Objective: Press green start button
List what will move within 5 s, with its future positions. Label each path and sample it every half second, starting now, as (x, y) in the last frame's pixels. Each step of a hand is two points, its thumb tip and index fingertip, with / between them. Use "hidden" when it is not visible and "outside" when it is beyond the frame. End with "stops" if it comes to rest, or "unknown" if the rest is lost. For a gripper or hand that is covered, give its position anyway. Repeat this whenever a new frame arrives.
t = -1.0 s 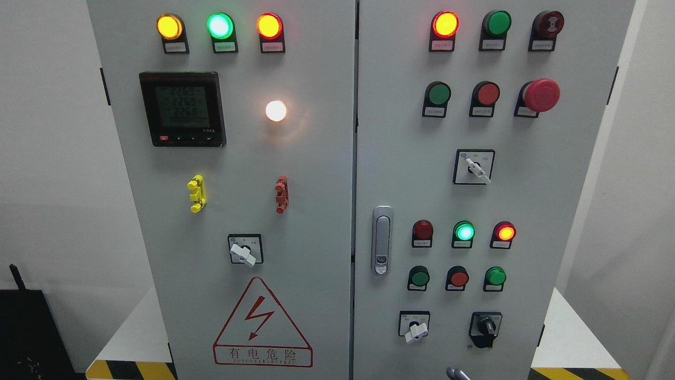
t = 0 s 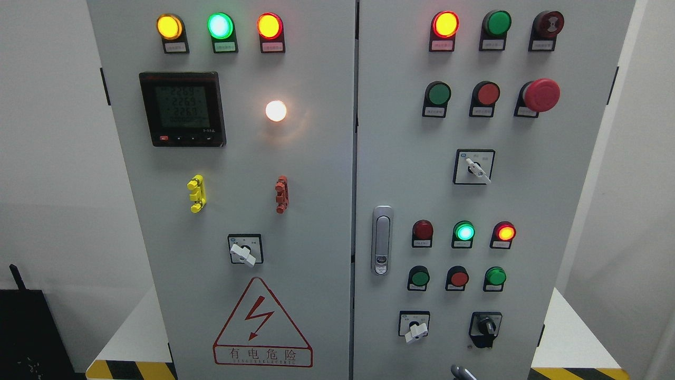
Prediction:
robot hand: (439, 379)/(455, 367) (437, 379)/(456, 358) (436, 379)/(457, 348) (433, 377)/(456, 335) (430, 373)/(452, 319) (425, 370)/(446, 309) (420, 357)/(439, 296) (411, 340)/(427, 286) (410, 338)/(426, 282) (404, 336)/(419, 280) (404, 335)/(418, 280)

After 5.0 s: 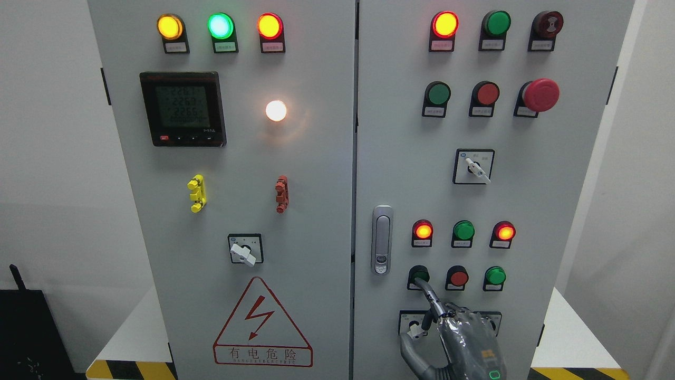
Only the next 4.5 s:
robot hand: (404, 335)/(418, 280) (407, 331)/(422, 279) (408, 331)/(424, 279) (408, 333)/(422, 280) (406, 337)/(418, 283) (425, 344)/(437, 294) (445, 352)/(457, 305) (458, 368)/(464, 319) (458, 379)/(454, 332) (458, 379)/(451, 338)

